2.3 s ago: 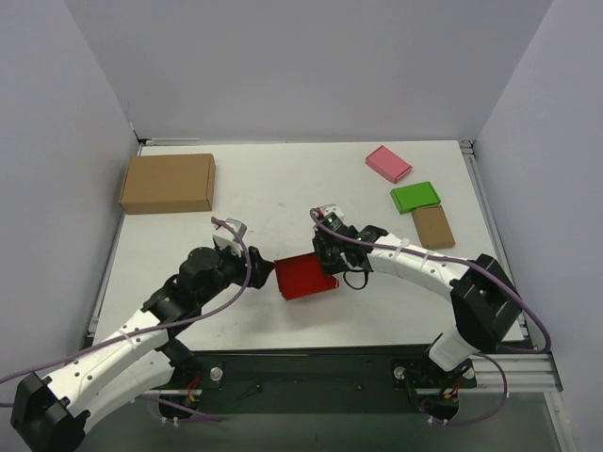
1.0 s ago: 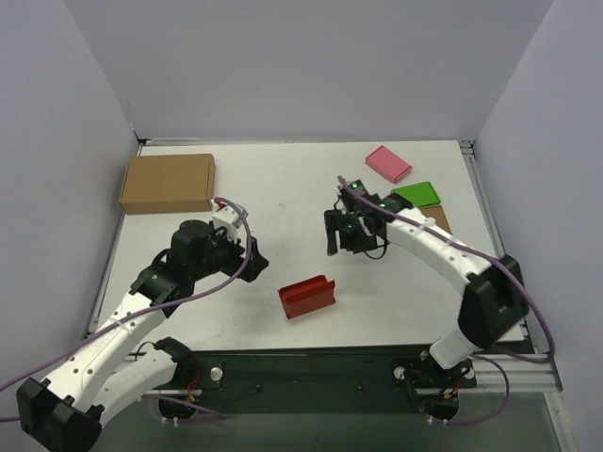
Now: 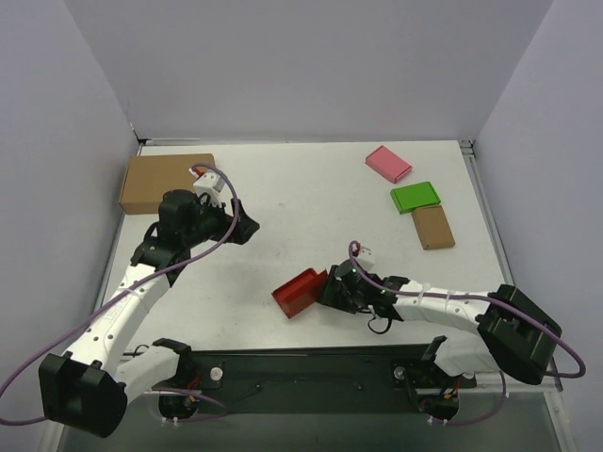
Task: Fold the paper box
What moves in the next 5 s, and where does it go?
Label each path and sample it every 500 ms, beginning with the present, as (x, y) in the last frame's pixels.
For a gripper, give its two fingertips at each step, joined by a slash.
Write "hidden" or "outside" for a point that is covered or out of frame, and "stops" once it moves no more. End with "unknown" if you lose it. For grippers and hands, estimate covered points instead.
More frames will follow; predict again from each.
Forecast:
red paper box: (301, 293) (283, 287) (273, 285) (272, 286) (272, 289) (288, 288) (308, 284) (306, 277) (305, 274) stops
robot's left gripper: (234, 219)/(258, 224) (235, 220)/(259, 226) (235, 220)/(258, 226) (232, 220)/(256, 225) (230, 220)/(254, 225) (234, 221)/(257, 228) (245, 226)/(266, 235) (253, 230)/(272, 241) (271, 241)/(291, 252) (272, 241)/(292, 250) (279, 242)/(291, 248)
robot's right gripper: (318, 299)/(332, 303) (305, 263)/(319, 267) (279, 257)/(294, 260) (288, 267)/(310, 260) (271, 276)/(288, 264) (294, 270)/(297, 267) (320, 260)/(321, 256) (312, 258)/(319, 241) (319, 243)/(335, 233) (327, 267)/(343, 262) (326, 268)/(341, 265)

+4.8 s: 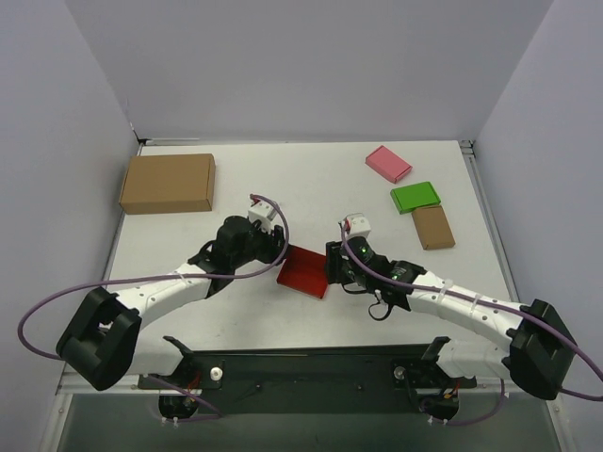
red paper box: (305, 272) (305, 272) (305, 271) (303, 267) (304, 261) (306, 255) (307, 262) (309, 268) (312, 275) stops
robot's left gripper: (277, 240)/(291, 246) (281, 245)/(291, 250) (287, 249)/(289, 250) (287, 248)/(288, 248) (286, 247)/(287, 248) (286, 239)/(287, 240) (288, 249)/(288, 249) (292, 258)/(292, 258) (292, 264)/(292, 264) (292, 270)/(292, 270) (279, 286)/(294, 296)
robot's right gripper: (325, 268)/(341, 265) (326, 267)/(339, 264) (327, 265)/(333, 264) (326, 264)/(331, 263) (327, 257)/(331, 257) (327, 242)/(331, 242) (328, 258)/(332, 257) (316, 266)/(340, 263) (327, 270)/(352, 268) (309, 278)/(329, 276) (311, 277)/(329, 278)

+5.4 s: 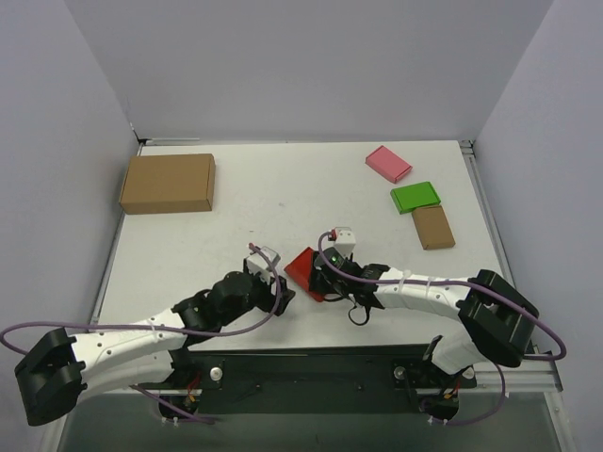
red paper box: (311, 274) (313, 274) (315, 273) (316, 272) (317, 269) (321, 267) (324, 268) (327, 274) (328, 275) stops
robot's left gripper: (275, 279)/(294, 291) (283, 259)/(301, 267) (283, 259)/(300, 266) (262, 242)/(283, 246) (239, 226)/(260, 230) (238, 229)/(258, 232) (242, 231)/(262, 236) stops
robot's right gripper: (311, 279)/(329, 279) (309, 280)/(330, 279) (305, 286)/(334, 280) (306, 280)/(334, 262) (299, 289)/(321, 266) (314, 280)/(324, 269) (318, 270)/(321, 268) (313, 283)/(324, 272) (306, 292)/(331, 265) (311, 284)/(337, 261) (314, 289)/(339, 266)

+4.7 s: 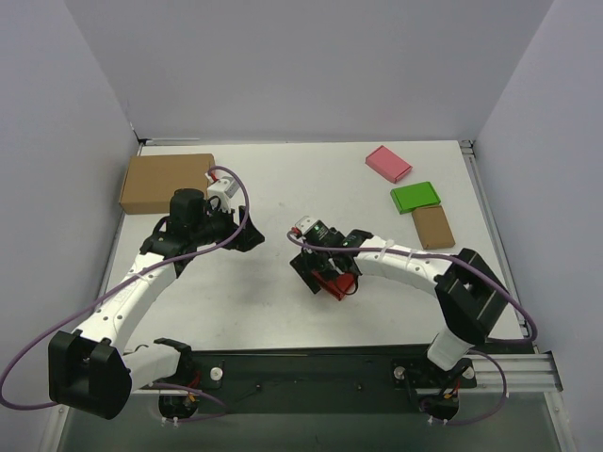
red paper box: (333, 278) (331, 275) (330, 273) (328, 275) (323, 284) (319, 288) (318, 286) (319, 286) (322, 287) (323, 290) (319, 291)
robot's left gripper: (245, 232)/(263, 237) (245, 231)/(263, 237) (245, 231)/(263, 237) (245, 232)/(263, 237) (246, 248)/(264, 250) (266, 270)/(280, 271) (277, 271)/(291, 280) (290, 264)/(303, 273) (301, 265)/(307, 270) (305, 264)/(310, 268) (287, 266)/(300, 274)
robot's right gripper: (313, 286)/(339, 263) (316, 286)/(341, 262) (320, 278)/(335, 263) (324, 277)/(333, 267) (311, 291)/(320, 282) (307, 294)/(313, 287) (313, 283)/(315, 281) (313, 282)/(316, 280) (312, 283)/(320, 277) (310, 294)/(323, 282) (313, 289)/(321, 281)

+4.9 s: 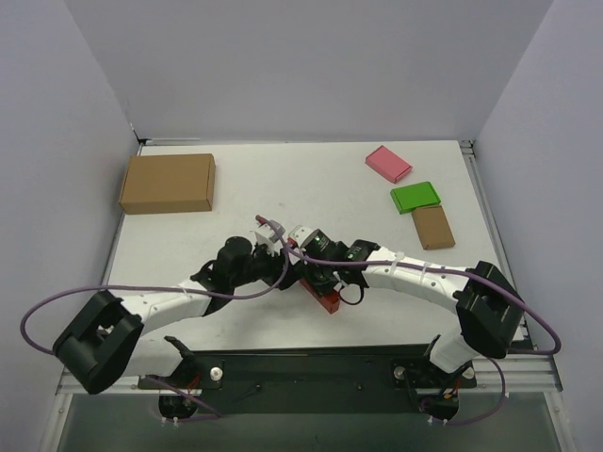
robot's left gripper: (291, 265)/(303, 273) (270, 267)/(285, 277) (278, 268)/(289, 276) (287, 266)/(293, 271) (293, 270)/(293, 271) (293, 270)/(293, 270) (291, 272)/(291, 272) (290, 272)/(290, 272) (290, 272)/(290, 272) (292, 271)/(292, 271) (295, 273)/(295, 273)

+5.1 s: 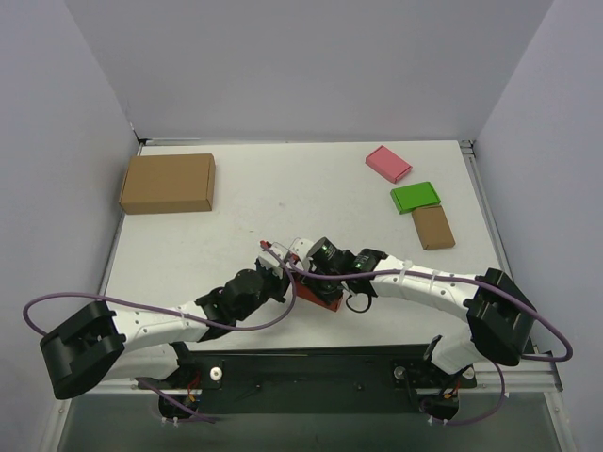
red paper box: (319, 292) (319, 292) (319, 291) (321, 290) (325, 289) (330, 288) stops
robot's left gripper: (295, 273)/(295, 273) (297, 272)/(297, 272) (298, 270)/(298, 270) (298, 270)/(298, 270) (303, 269)/(303, 269) stops
robot's right gripper: (319, 295)/(325, 286) (319, 296)/(325, 286) (319, 295)/(325, 286) (320, 294)/(326, 285) (322, 293)/(338, 277) (346, 277)/(366, 271) (355, 289)/(371, 287) (350, 288)/(360, 287) (354, 289)/(357, 288) (354, 287)/(358, 287) (353, 282)/(357, 282)

